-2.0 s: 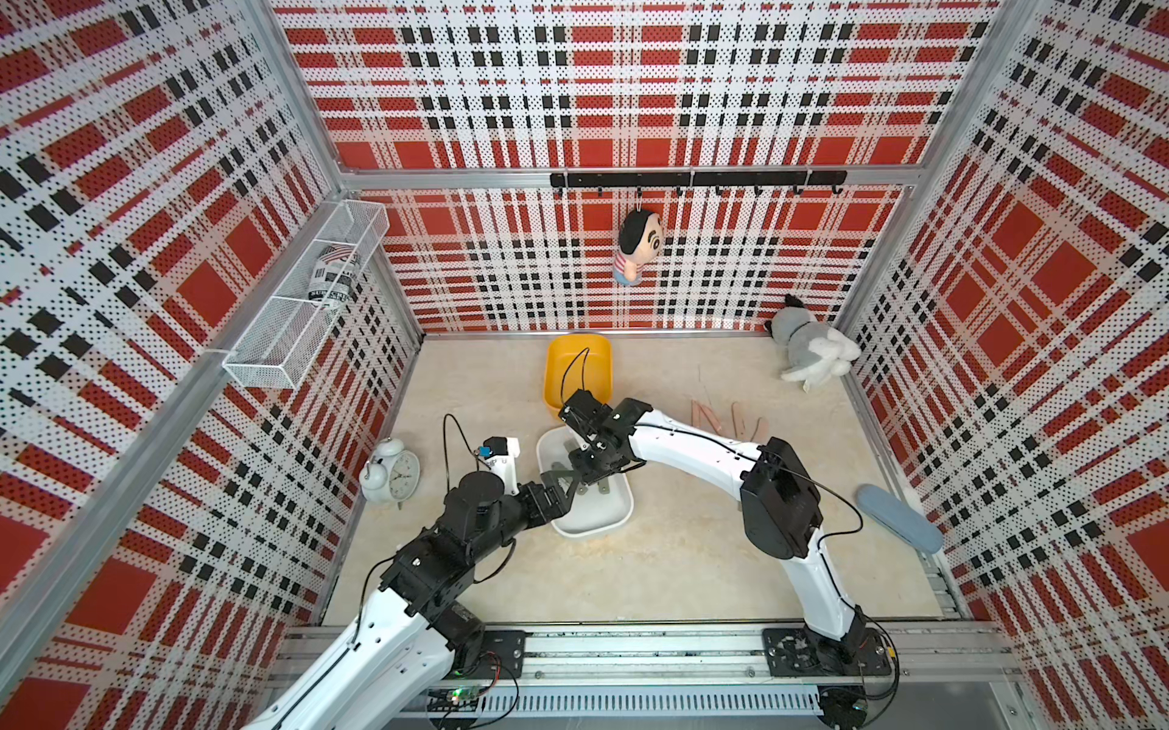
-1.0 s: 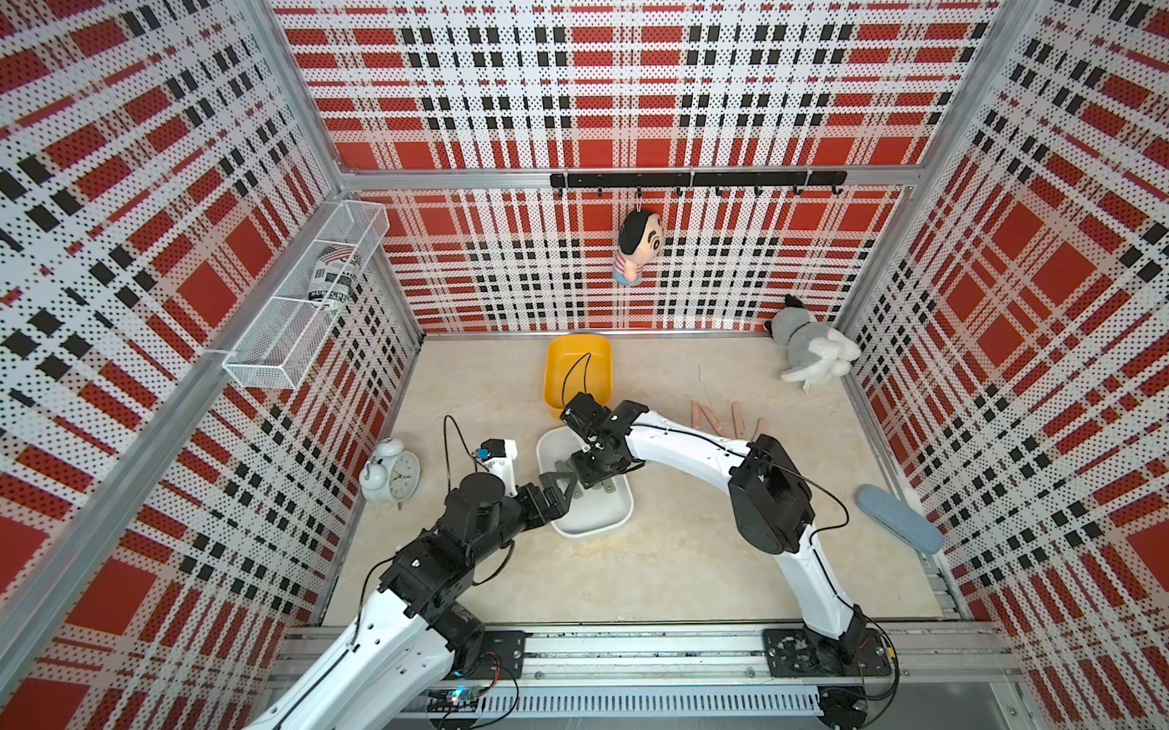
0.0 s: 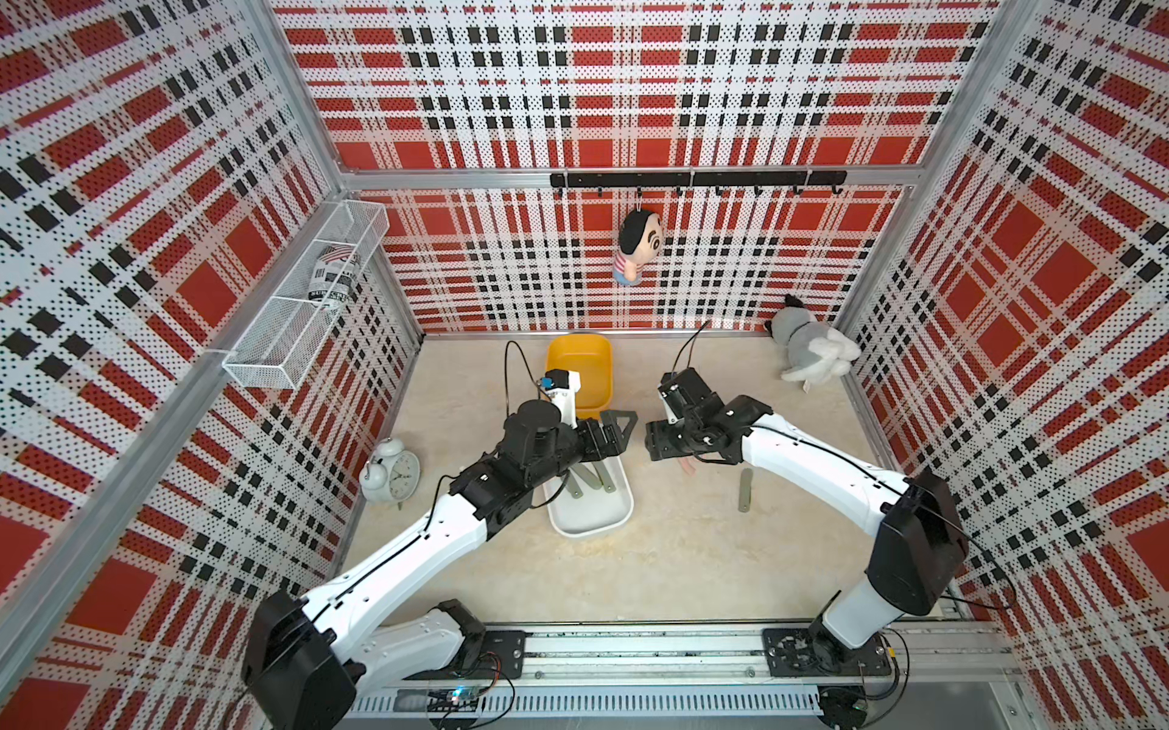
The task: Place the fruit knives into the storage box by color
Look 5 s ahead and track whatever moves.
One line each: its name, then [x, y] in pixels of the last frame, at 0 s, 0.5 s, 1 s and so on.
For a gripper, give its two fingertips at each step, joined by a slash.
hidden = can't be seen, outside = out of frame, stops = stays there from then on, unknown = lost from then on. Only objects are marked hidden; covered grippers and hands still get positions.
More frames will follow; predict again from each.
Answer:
green fruit knife: [745, 489] [745, 489] [745, 489] [745, 489] [745, 489] [745, 489] [732, 482] [720, 474] [680, 445] [614, 443] [598, 462]
robot's left gripper: [598, 424]/[636, 417] [653, 437]/[689, 438] [679, 449]/[714, 453] [672, 445]/[709, 449] [647, 449]/[688, 452] [639, 450]/[678, 452] [635, 448]/[674, 449] [617, 446]/[656, 445] [582, 454]/[624, 450] [555, 472]/[597, 465] [547, 488]/[588, 477]
robot's right gripper: [645, 444]/[676, 439] [713, 463]/[746, 469] [737, 475]/[766, 484] [738, 478]/[764, 485] [736, 478]/[757, 483] [737, 476]/[754, 479] [738, 477]/[748, 479] [711, 462]/[721, 463] [668, 430]/[678, 429] [600, 429]/[610, 427] [577, 456]/[586, 453]

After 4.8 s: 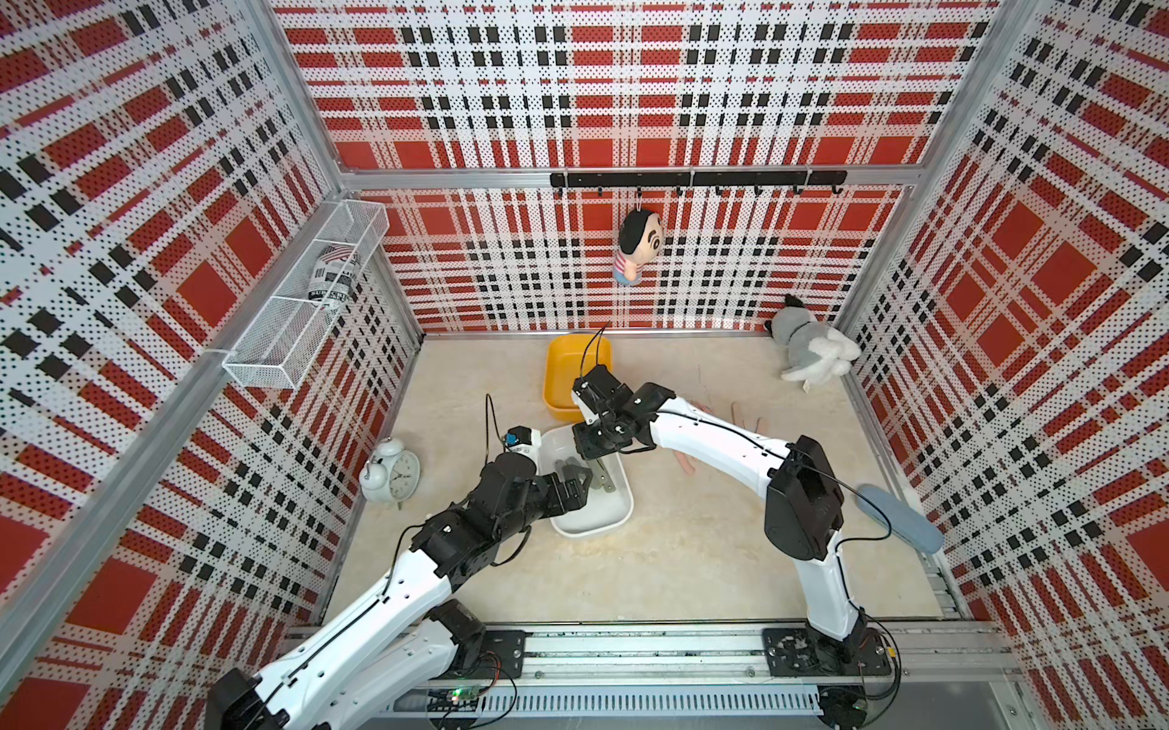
white storage box: [584, 482] [584, 482] [584, 482] [584, 482] [580, 481] [568, 478] [556, 475] [543, 474] [530, 474] stops
green fruit knife: [595, 458] [601, 469] [603, 473] [603, 473] [598, 472] [587, 470] [576, 468] [565, 468] [553, 469] stops
green fruit knife: [588, 474] [588, 474] [588, 474] [588, 474] [588, 474] hidden hidden hidden [537, 467] stops
green fruit knife: [581, 496] [581, 496] [581, 496] [581, 496] [576, 496] [564, 494] [552, 493] [540, 492] [528, 491] stops
green fruit knife: hidden [566, 480] [566, 480] [566, 480] [566, 480] hidden hidden hidden [517, 473] stops
robot's left gripper: [549, 483]/[590, 473] [548, 492]/[589, 481] [548, 496]/[589, 484] [545, 474]/[586, 460] [545, 441]/[587, 428] [549, 462]/[589, 450] [543, 464]/[583, 450] [532, 463]/[572, 448] [502, 413]/[543, 395] [501, 378]/[544, 362] [509, 364]/[550, 351]
robot's right gripper: [580, 447]/[590, 445] [576, 463]/[585, 460] [573, 471]/[591, 466] [575, 441]/[597, 436] [617, 464]/[639, 460] [604, 492]/[624, 487] [579, 484]/[598, 479] [553, 482]/[571, 477] [585, 436]/[609, 432] [612, 385]/[634, 386] [608, 375]/[628, 378]

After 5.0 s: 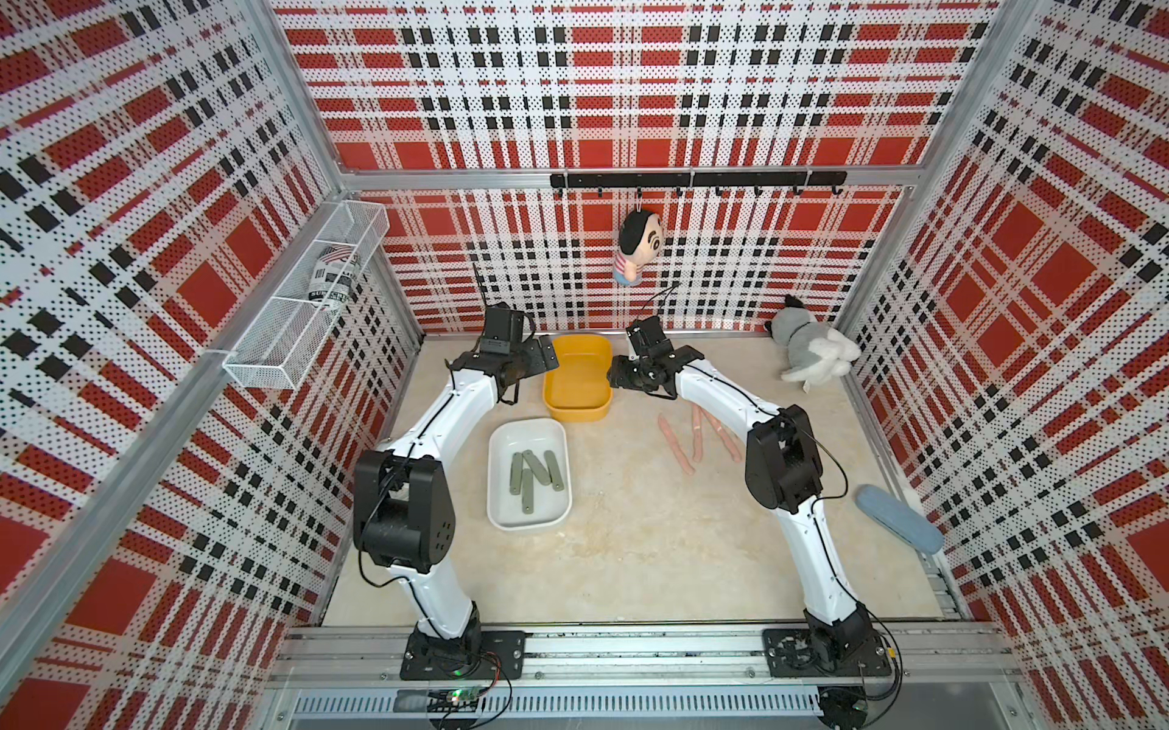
yellow storage box: [579, 376] [579, 376] [579, 376] [579, 376] [586, 382] [595, 389] [604, 400] [612, 417] [614, 443] [615, 464] [616, 467]
robot's left gripper: [509, 364]/[550, 351] [512, 370]/[553, 357] [512, 369]/[553, 356] [512, 369]/[553, 357] [512, 369]/[553, 357] [526, 369]/[566, 358] [562, 373]/[602, 366] [571, 391]/[611, 385] [572, 406]/[612, 400] [580, 420]/[620, 415] [582, 424]/[622, 419]
robot's right gripper: [608, 375]/[628, 378] [603, 382]/[619, 385] [601, 387]/[611, 389] [603, 386]/[609, 387] [610, 389]/[614, 390] [627, 397]/[631, 397] [635, 407]/[638, 408] [646, 424]/[649, 424] [647, 450]/[651, 450] [652, 479]/[657, 479] [645, 482]/[668, 483]

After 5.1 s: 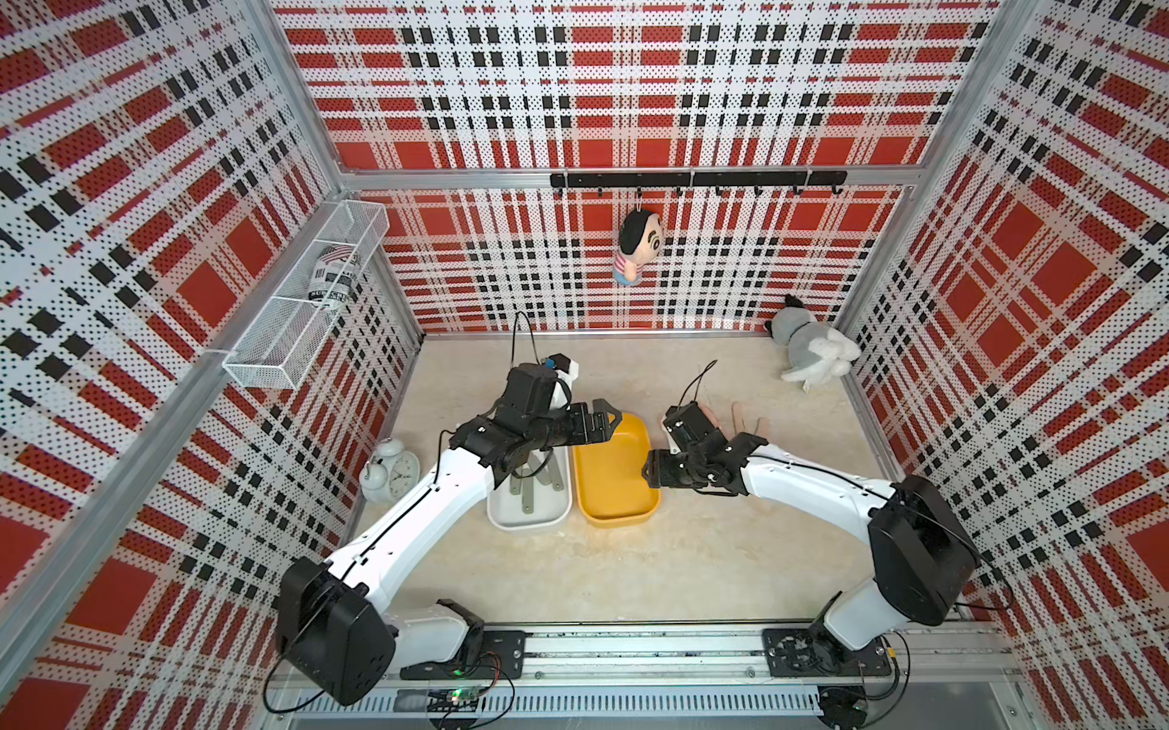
robot's left gripper: [581, 422]/[621, 417] [578, 384]/[620, 379] [594, 410]/[635, 407] [597, 411]/[637, 408] [595, 413]/[636, 410] [592, 416]/[632, 413] [590, 415]/[630, 411] [589, 416]/[629, 412] [586, 414]/[626, 411] [580, 414]/[620, 410] [575, 420]/[615, 416]
robot's right gripper: [643, 473]/[670, 474] [676, 402]/[706, 405] [670, 417]/[695, 415] [662, 442]/[685, 436] [668, 461]/[691, 455] [671, 463]/[689, 457] [674, 463]/[686, 459] [677, 463]/[686, 460] [678, 461]/[687, 458] [679, 457]/[688, 453] [679, 447]/[688, 444]

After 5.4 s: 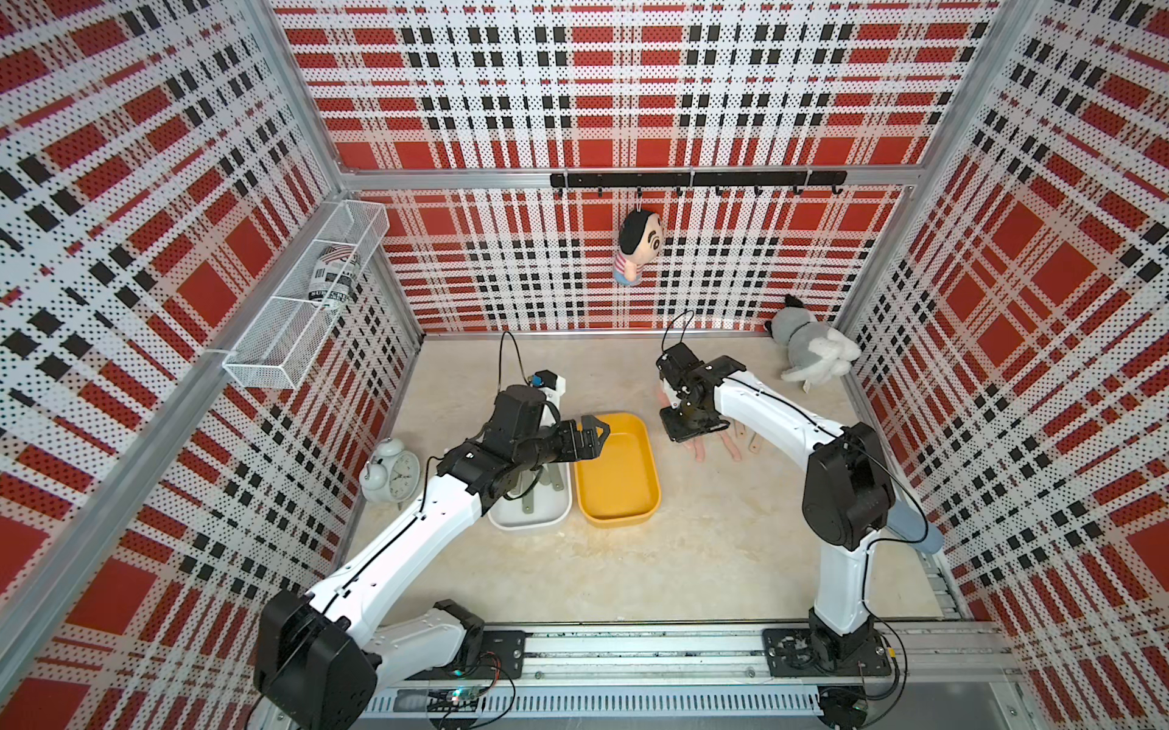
pink fruit knife: [672, 411] [638, 417] [614, 437] [612, 455] [615, 465] stops
robot's left gripper: [567, 434]/[608, 430] [563, 454]/[604, 450] [561, 460]/[602, 456] [560, 460]/[601, 456] [559, 459]/[601, 455] [558, 459]/[600, 455] [563, 433]/[605, 429] [589, 420]/[631, 418] [613, 420]/[655, 419] stops
robot's right gripper: [675, 435]/[685, 432] [643, 437]/[653, 433] [614, 464]/[623, 460] [614, 474]/[622, 470] [615, 480]/[625, 475] [609, 470]/[632, 460] [627, 420]/[656, 413] [679, 417]/[714, 416] [693, 426]/[726, 426] [694, 434]/[725, 433] [694, 439]/[722, 438]

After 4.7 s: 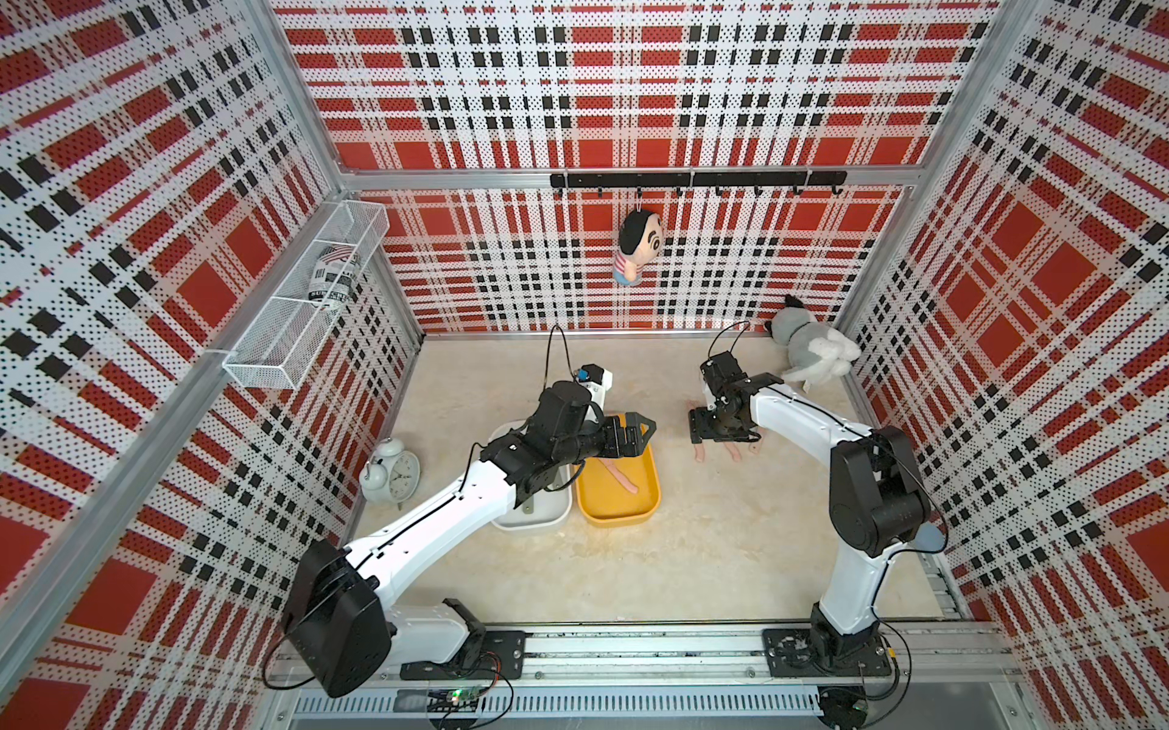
pink fruit knife: [696, 433] [696, 433] [696, 433] [696, 433] [695, 433] [693, 434] [691, 434] [690, 434] [690, 434] [681, 423] [661, 412]
robot's left gripper: [615, 427]/[655, 427] [615, 428]/[655, 428] [607, 434]/[647, 433] [601, 432]/[641, 430] [600, 434]/[639, 432] [599, 433]/[638, 431] [599, 433]/[638, 431] [599, 433]/[638, 431] [592, 428]/[631, 425] [579, 440]/[620, 437] [564, 447]/[606, 443]
robot's right gripper: [694, 435]/[724, 434] [693, 437]/[717, 436] [690, 441]/[711, 439] [688, 442]/[707, 440] [689, 444]/[702, 441] [689, 445]/[699, 443] [689, 449]/[703, 445] [691, 449]/[699, 447] [690, 451]/[698, 449] [681, 445]/[689, 443] [656, 432]/[665, 430]

